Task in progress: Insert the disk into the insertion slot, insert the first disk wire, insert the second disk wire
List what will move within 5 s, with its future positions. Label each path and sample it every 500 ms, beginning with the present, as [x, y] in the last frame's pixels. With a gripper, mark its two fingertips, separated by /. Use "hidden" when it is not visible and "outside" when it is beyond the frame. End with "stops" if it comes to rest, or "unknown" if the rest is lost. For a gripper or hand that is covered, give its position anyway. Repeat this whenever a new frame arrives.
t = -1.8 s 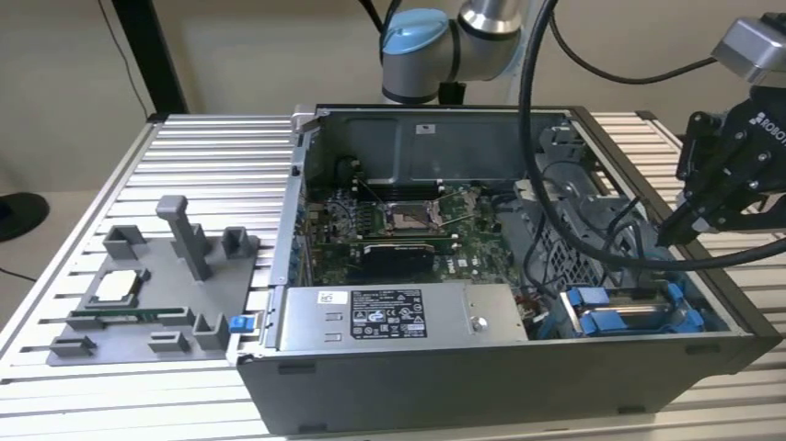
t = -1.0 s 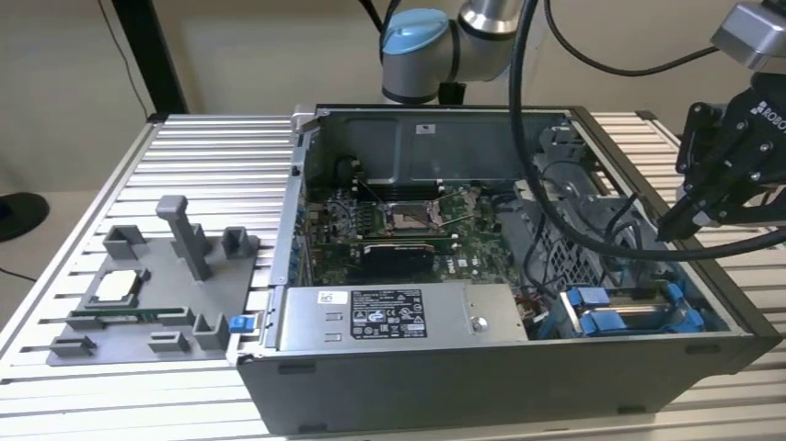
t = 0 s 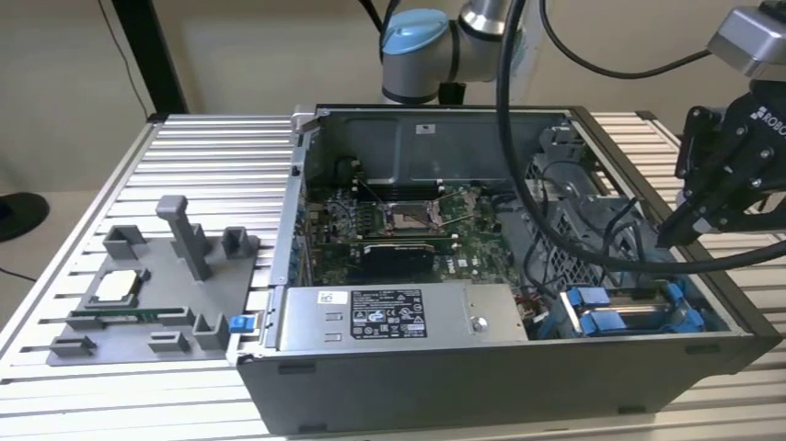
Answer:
black disk cable: [623, 225] [624, 228] [628, 231] [631, 233] [634, 235] [636, 236] [635, 236] [630, 235] [621, 232] [612, 229] [605, 227]
gripper: [673, 235]/[673, 235] [676, 240]/[676, 240] [681, 244]/[681, 244] [686, 249]/[686, 249] [691, 253]/[691, 253] [695, 255]/[695, 255] [695, 255]/[695, 255] [685, 255]/[685, 255] [664, 248]/[664, 248] [649, 234]/[649, 234] [644, 238]/[644, 238]

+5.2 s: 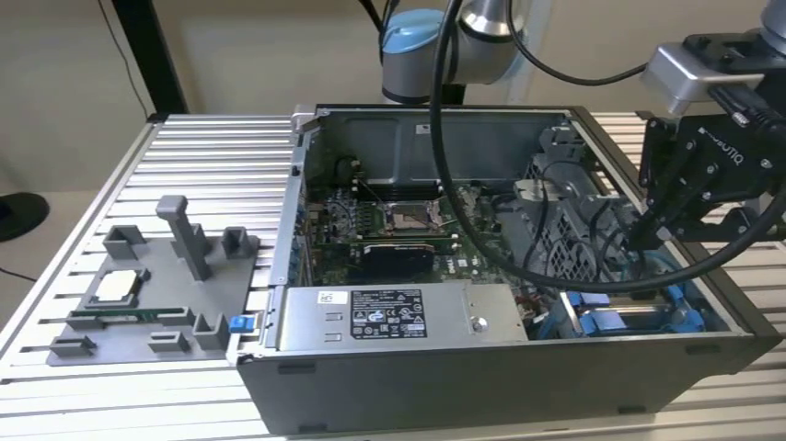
black disk cable: [603, 229] [602, 233] [602, 235] [602, 238] [602, 238] [603, 239] [603, 240] [603, 242] [603, 244] stops
gripper: [642, 241]/[642, 241] [638, 247]/[638, 247] [637, 250]/[637, 250] [637, 252]/[637, 252] [637, 252]/[637, 252] [638, 253]/[638, 253] [637, 255]/[637, 255] [636, 258]/[636, 258] [635, 260]/[635, 260] [637, 264]/[637, 264] [640, 269]/[640, 269]

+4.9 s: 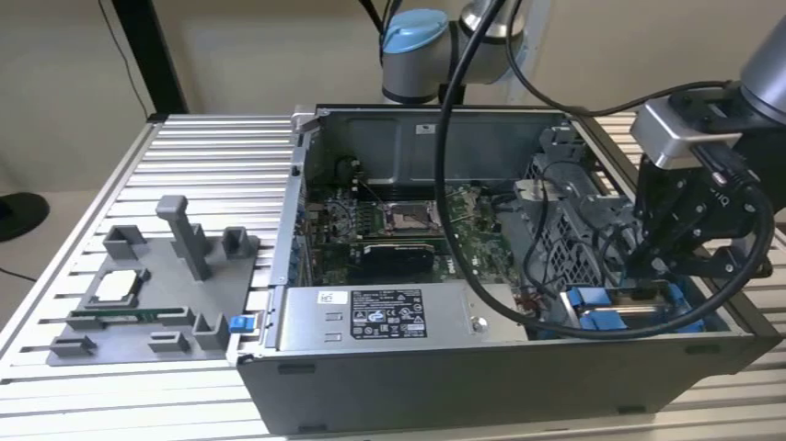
gripper: [639, 268]/[639, 268] [639, 273]/[639, 273] [639, 275]/[639, 275] [639, 277]/[639, 277] [639, 277]/[639, 277] [638, 278]/[638, 278] [638, 279]/[638, 279] stops

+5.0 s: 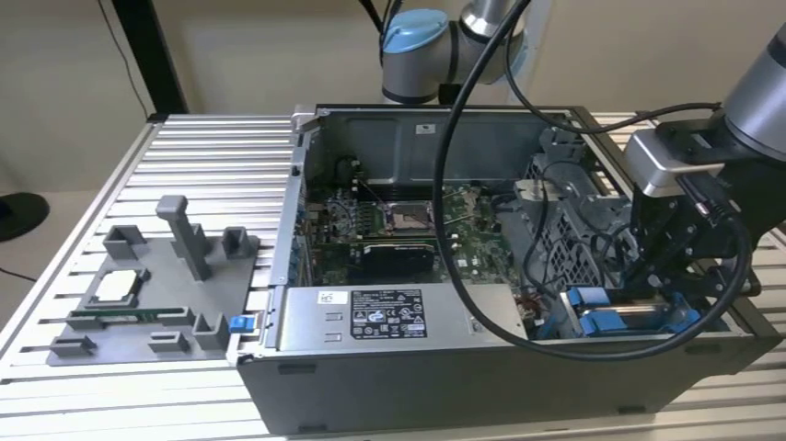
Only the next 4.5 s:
gripper: [636, 284]/[636, 284] [636, 283]/[636, 283] [637, 281]/[637, 281] [638, 281]/[638, 281] [636, 283]/[636, 283] [635, 285]/[635, 285] [631, 289]/[631, 289] [628, 277]/[640, 298] [620, 242]/[665, 318] [631, 227]/[679, 304]

